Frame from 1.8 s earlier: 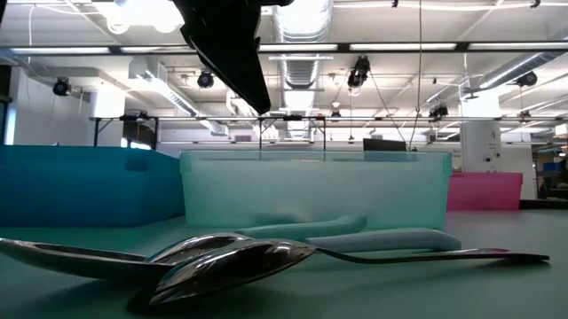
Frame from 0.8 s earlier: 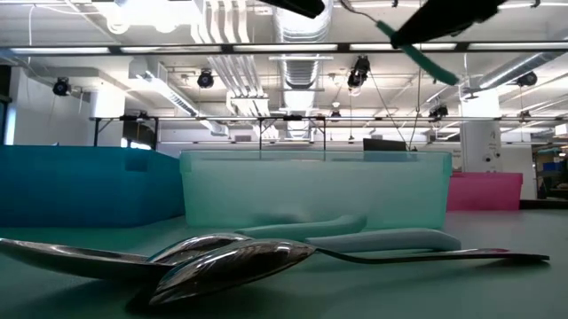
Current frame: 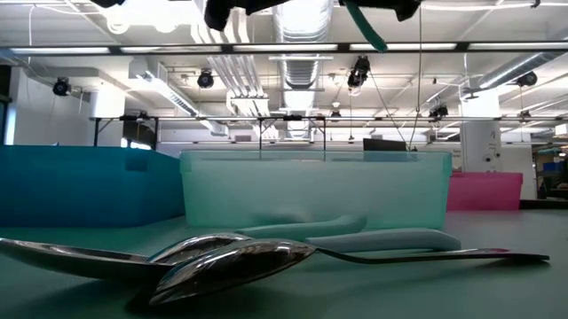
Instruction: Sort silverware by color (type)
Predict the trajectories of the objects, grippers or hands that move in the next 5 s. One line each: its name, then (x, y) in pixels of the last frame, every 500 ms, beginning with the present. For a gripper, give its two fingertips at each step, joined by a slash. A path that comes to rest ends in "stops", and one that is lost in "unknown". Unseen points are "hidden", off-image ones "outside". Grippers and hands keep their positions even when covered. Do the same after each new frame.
green-handled spoon: (350, 4) (332, 4) (337, 2) (343, 2) (219, 25) (69, 111) hidden hidden hidden hidden hidden
robot's left gripper: outside outside outside outside outside (71, 124)/(71, 124) (30, 136)/(23, 136) (86, 82)/(77, 64) (124, 22)/outside (120, 39)/(111, 24) (142, 27)/(132, 4)
robot's right gripper: outside/(340, 1) outside outside outside (376, 35)/(373, 57) (497, 104)/(490, 125) outside outside outside outside outside

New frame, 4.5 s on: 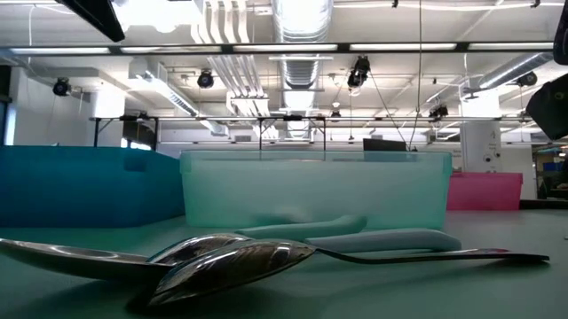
green-handled spoon: hidden (499, 103) (441, 72) (370, 33) (296, 8) (215, 38) (114, 76) (46, 117) (11, 140) hidden hidden
robot's left gripper: (120, 39)/(111, 24) (142, 27)/(132, 4) outside outside outside outside (111, 101)/(110, 102) (54, 128)/(49, 130) (69, 124)/(51, 130) (123, 69)/(112, 62) (169, 0)/outside
robot's right gripper: outside outside outside outside outside outside (506, 40)/(495, 55) outside outside outside outside

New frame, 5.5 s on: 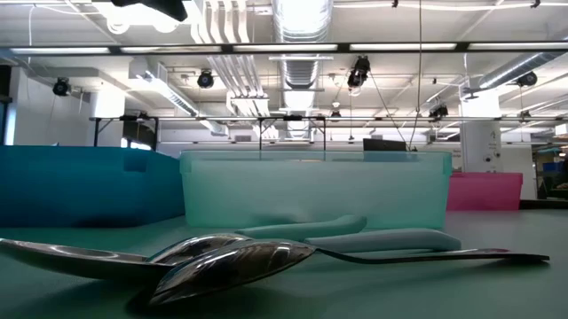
gray-handled spoon: hidden (480, 43) (388, 2) hidden hidden hidden (288, 99) (286, 190) (284, 214) stops
robot's left gripper: (183, 19)/outside outside outside outside outside outside (278, 120)/(279, 119) (263, 140)/(270, 136) (288, 104)/(295, 92) (304, 62)/(311, 47) (297, 42)/(301, 24)
robot's right gripper: outside (476, 22)/(476, 22) outside outside outside outside outside outside outside outside outside

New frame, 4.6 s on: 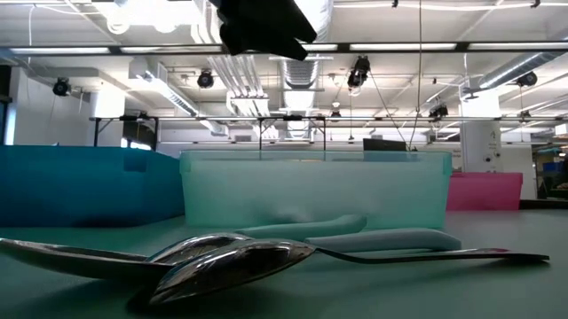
all-metal spoon: hidden hidden hidden (377, 47) (341, 23) (311, 4) (309, 5) (312, 14) (324, 47) (346, 64) (394, 87)
robot's left gripper: (304, 56)/(311, 41) (287, 42)/(289, 25) (239, 54)/(232, 36) (314, 3)/outside outside outside outside (320, 0)/outside (330, 65)/(330, 65) (349, 74)/(350, 73) (410, 103)/(411, 103)
robot's right gripper: outside outside outside (344, 5)/(344, 5) outside outside outside outside/(380, 11) (389, 50)/(389, 53) stops

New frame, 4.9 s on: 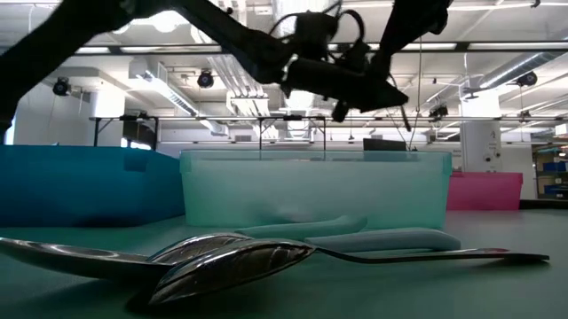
robot's left gripper: (403, 98)/(403, 97) (410, 134)/(411, 133) (391, 154)/(399, 152) (405, 143)/(413, 142) (379, 155)/(384, 154) (344, 141)/(347, 141) (336, 123)/(340, 123) (316, 128)/(319, 128) (284, 132)/(288, 130) (275, 109)/(275, 102) (275, 109)/(277, 95)
robot's right gripper: (384, 48)/(387, 54) (395, 55)/(396, 60) (398, 57)/(399, 61) (403, 60)/(404, 64) (407, 62)/(407, 65) (405, 61)/(405, 65) (400, 59)/(401, 63) stops

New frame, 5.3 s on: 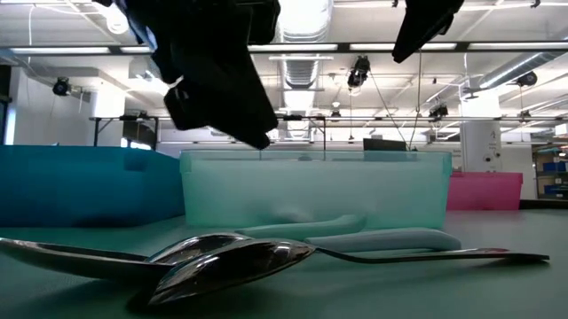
green-handled spoon: (182, 247) (182, 247) (182, 247) (182, 247) (182, 247) (182, 247) (181, 245) (184, 236) (223, 183) (284, 101) (321, 51)
gray-handled spoon: (312, 252) (312, 252) (312, 252) (312, 252) (312, 252) (312, 252) (311, 252) (296, 249) (297, 250) (310, 253) (318, 254)
robot's left gripper: (265, 141)/(270, 125) (255, 188)/(265, 175) (275, 203)/(289, 195) (259, 191)/(272, 180) (228, 200)/(240, 188) (253, 218)/(272, 213) (249, 234)/(268, 236) (239, 248)/(249, 253) (269, 216)/(272, 216) (410, 49)/(416, 46) (279, 51)/(280, 52)
robot's right gripper: (397, 57)/(398, 61) (394, 55)/(395, 59) (393, 54)/(394, 59) (390, 52)/(391, 57) stops

